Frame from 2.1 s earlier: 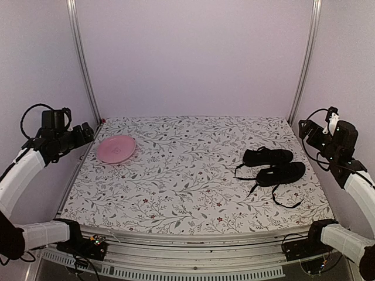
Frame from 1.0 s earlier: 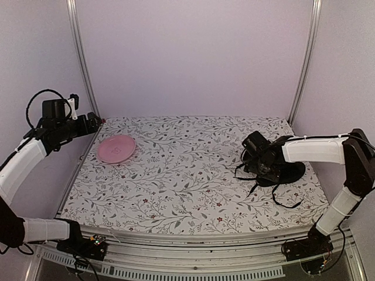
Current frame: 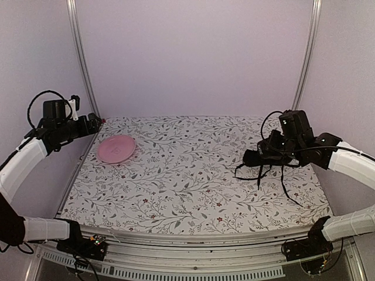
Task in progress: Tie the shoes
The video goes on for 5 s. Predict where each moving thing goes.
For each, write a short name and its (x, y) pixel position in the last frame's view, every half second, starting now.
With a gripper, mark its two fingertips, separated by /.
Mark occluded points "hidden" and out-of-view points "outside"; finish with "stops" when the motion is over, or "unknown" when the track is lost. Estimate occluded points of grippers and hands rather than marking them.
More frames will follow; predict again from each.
black lace-up shoe: (278, 150) (213, 148) (173, 187) (173, 196) (174, 200) (174, 200) (174, 200) (179, 200) (192, 202) stops
robot's left gripper: (83, 127)/(101, 121) (83, 128)/(101, 122) (83, 130)/(101, 123) (92, 132)/(108, 126) (138, 173)/(154, 168) (141, 197)/(155, 188) (148, 195)/(161, 188) (166, 184)/(180, 180) (179, 181)/(192, 180) (170, 175)/(180, 175) (174, 178)/(179, 178)
robot's right gripper: (269, 141)/(270, 141) (213, 129)/(214, 129) (177, 193)/(178, 193) (185, 185)/(203, 177) (214, 170)/(232, 173) (208, 170)/(223, 172) (213, 170)/(220, 171) (233, 169)/(234, 169) (257, 179)/(257, 179) (252, 174)/(252, 174) (253, 176)/(253, 176)

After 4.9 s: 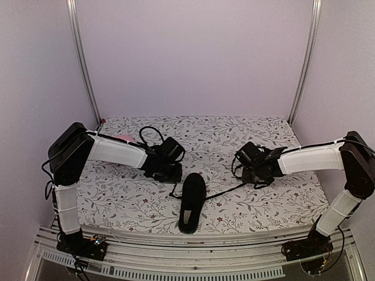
robot's left gripper: (172, 178)/(180, 178) (175, 173)/(175, 173) (185, 146)/(185, 146) (204, 168)/(204, 168) (200, 177)/(203, 179) (184, 177)/(192, 181) (184, 183)/(187, 184) (191, 181)/(192, 181) (196, 180)/(198, 180) (198, 180)/(200, 181) (202, 178)/(202, 178)
robot's right gripper: (252, 175)/(253, 175) (247, 163)/(247, 163) (226, 143)/(226, 143) (211, 142)/(211, 142) (209, 144)/(209, 144) (209, 144)/(209, 144) (209, 144)/(209, 144) (203, 135)/(203, 135) (196, 132)/(196, 132) stops

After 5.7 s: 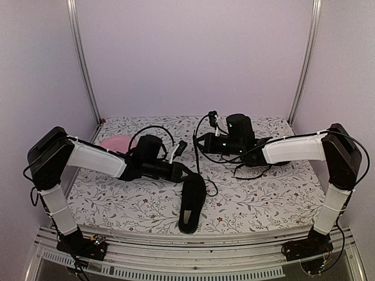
robot's left gripper: (192, 176)/(195, 177) (193, 182)/(197, 183) (194, 186)/(197, 188) (192, 181)/(196, 184) (195, 184)/(199, 187) (193, 186)/(197, 189) (197, 185)/(197, 185) (203, 182)/(203, 182) (203, 186)/(204, 187) (201, 187)/(205, 188) (201, 184)/(206, 188)
robot's right gripper: (194, 142)/(194, 142) (194, 142)/(194, 142) (194, 142)/(194, 142) (194, 142)/(194, 142) (194, 142)/(194, 142) (194, 142)/(194, 142) (193, 141)/(194, 141) (193, 141)/(193, 141) (192, 140)/(192, 140) (194, 140)/(194, 140) (215, 152)/(215, 152)

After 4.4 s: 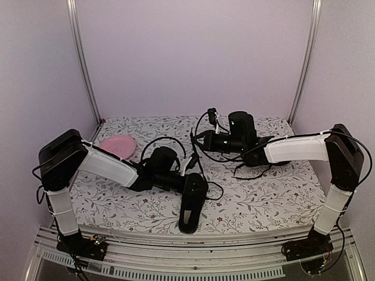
robot's left gripper: (202, 188)/(205, 189) (200, 184)/(205, 188) (209, 187)/(214, 195) (209, 193)/(213, 200) (211, 195)/(213, 200) (208, 193)/(208, 193) (198, 177)/(198, 177) (200, 181)/(200, 181) (199, 181)/(199, 181) (201, 184)/(201, 184) (201, 188)/(202, 188)
robot's right gripper: (192, 140)/(192, 140) (208, 142)/(209, 142) (230, 172)/(230, 172) (234, 177)/(234, 177) (235, 178)/(235, 178) (234, 175)/(234, 175) (217, 142)/(217, 142) (203, 131)/(203, 131) (202, 130)/(202, 130) (200, 132)/(200, 132) (198, 133)/(198, 133)

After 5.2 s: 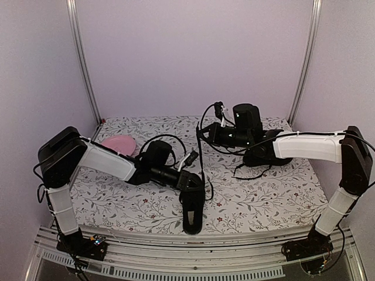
robot's left gripper: (201, 188)/(203, 188) (201, 187)/(203, 188) (201, 187)/(201, 187) (201, 186)/(201, 186) (200, 185)/(200, 185) (200, 185)/(200, 185) (186, 179)/(195, 180) (177, 195)/(184, 194) (182, 192)/(183, 192) (183, 190)/(183, 190) (187, 194)/(187, 194)
robot's right gripper: (197, 134)/(197, 134) (195, 131)/(195, 131) (197, 136)/(207, 139) (207, 183)/(216, 183) (209, 190)/(215, 190) (219, 186)/(219, 186) (214, 179)/(214, 179) (204, 186)/(204, 186) (200, 196)/(201, 196) (201, 200)/(201, 200) (198, 200)/(198, 200)

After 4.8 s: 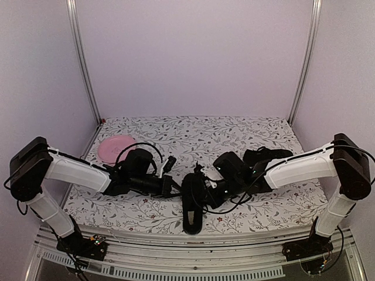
robot's left gripper: (185, 193)/(185, 193) (188, 195)/(188, 195) (178, 187)/(184, 186) (180, 186)/(186, 184) (181, 188)/(185, 186) (183, 187)/(188, 184) (188, 184)/(188, 184) (180, 177)/(180, 177) (161, 177)/(162, 177) (159, 178)/(159, 178) (159, 179)/(159, 179)
robot's right gripper: (200, 202)/(200, 202) (194, 197)/(194, 197) (190, 195)/(190, 195) (190, 195)/(190, 195) (189, 195)/(189, 195) (189, 195)/(189, 195) (188, 195)/(189, 195) (193, 191)/(205, 184) (202, 171)/(214, 169) (193, 163)/(201, 162) (192, 166)/(200, 165)

